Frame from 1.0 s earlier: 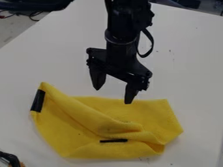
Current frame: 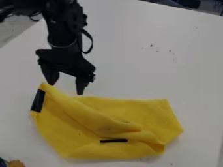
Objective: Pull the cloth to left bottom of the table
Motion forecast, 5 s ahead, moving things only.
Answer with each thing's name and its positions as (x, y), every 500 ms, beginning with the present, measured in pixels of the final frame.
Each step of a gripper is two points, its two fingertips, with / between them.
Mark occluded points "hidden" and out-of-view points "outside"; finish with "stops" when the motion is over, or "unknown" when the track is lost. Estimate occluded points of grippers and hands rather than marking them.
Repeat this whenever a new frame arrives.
yellow cloth: (106, 124) (106, 125) (106, 124) (106, 125) (106, 125) (106, 125) (106, 125) (97, 121) (95, 113) (96, 112) (97, 113)
black robot gripper: (52, 85)/(80, 94) (23, 93)/(47, 103) (7, 102)/(37, 109) (9, 103)/(36, 109) (13, 99)/(38, 105) (21, 107)/(38, 110) (28, 109)/(34, 111) (25, 93)/(31, 96) (38, 68)/(44, 70) (70, 63)/(76, 65) (100, 75)/(107, 77)

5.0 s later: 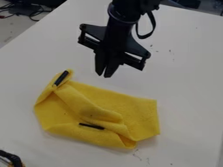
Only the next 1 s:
black robot gripper: (100, 75)/(107, 77) (90, 81)/(117, 88) (83, 88)/(114, 97)

